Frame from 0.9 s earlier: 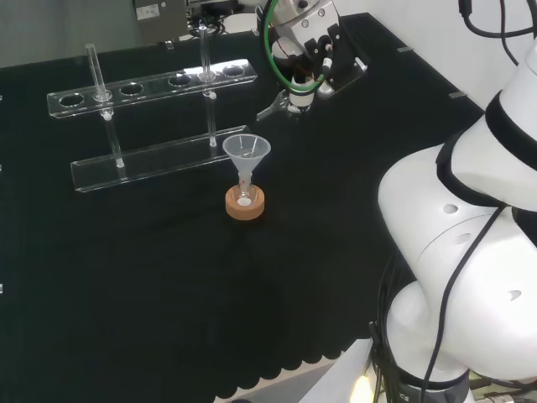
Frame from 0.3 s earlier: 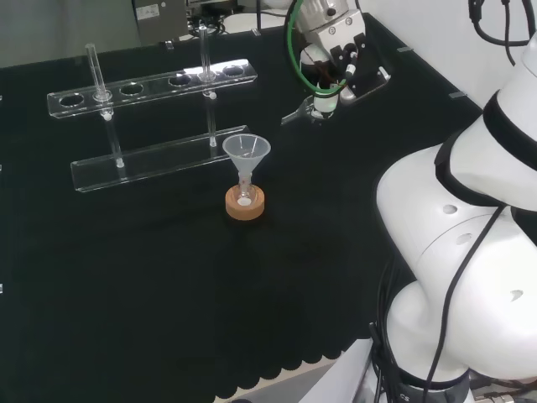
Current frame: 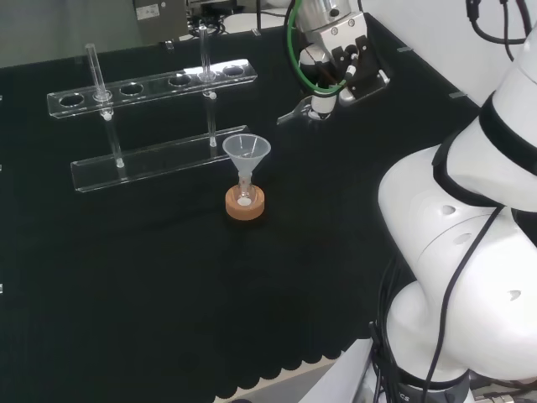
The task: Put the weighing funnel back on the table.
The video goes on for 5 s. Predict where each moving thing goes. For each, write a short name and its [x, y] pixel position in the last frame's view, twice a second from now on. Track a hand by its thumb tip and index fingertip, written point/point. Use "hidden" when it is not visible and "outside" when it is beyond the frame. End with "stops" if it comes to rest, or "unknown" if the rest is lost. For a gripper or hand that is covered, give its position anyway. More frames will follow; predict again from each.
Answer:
clear glass weighing funnel: [300, 110] [291, 122] [300, 108] [299, 101] [297, 106] [293, 118] [294, 127] [297, 138] [297, 146] [297, 149] [297, 152]
white five-fingered robot hand: [315, 116]/[313, 97] [306, 128]/[302, 109] [315, 117]/[310, 97] [313, 112]/[309, 89] [311, 117]/[308, 94] [306, 128]/[304, 106] [306, 138]/[304, 116] [309, 148]/[306, 127] [309, 156]/[306, 135] [308, 159]/[306, 138] [308, 162]/[306, 141]

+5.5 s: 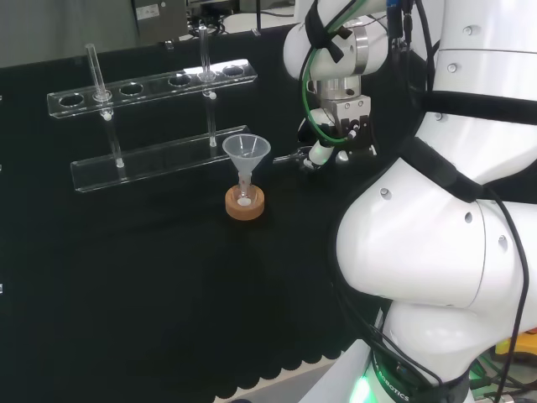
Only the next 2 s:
white five-fingered robot hand: [308, 165]/[305, 144] [311, 165]/[307, 145] [313, 165]/[306, 143] [314, 155]/[309, 130] [316, 139]/[311, 110]

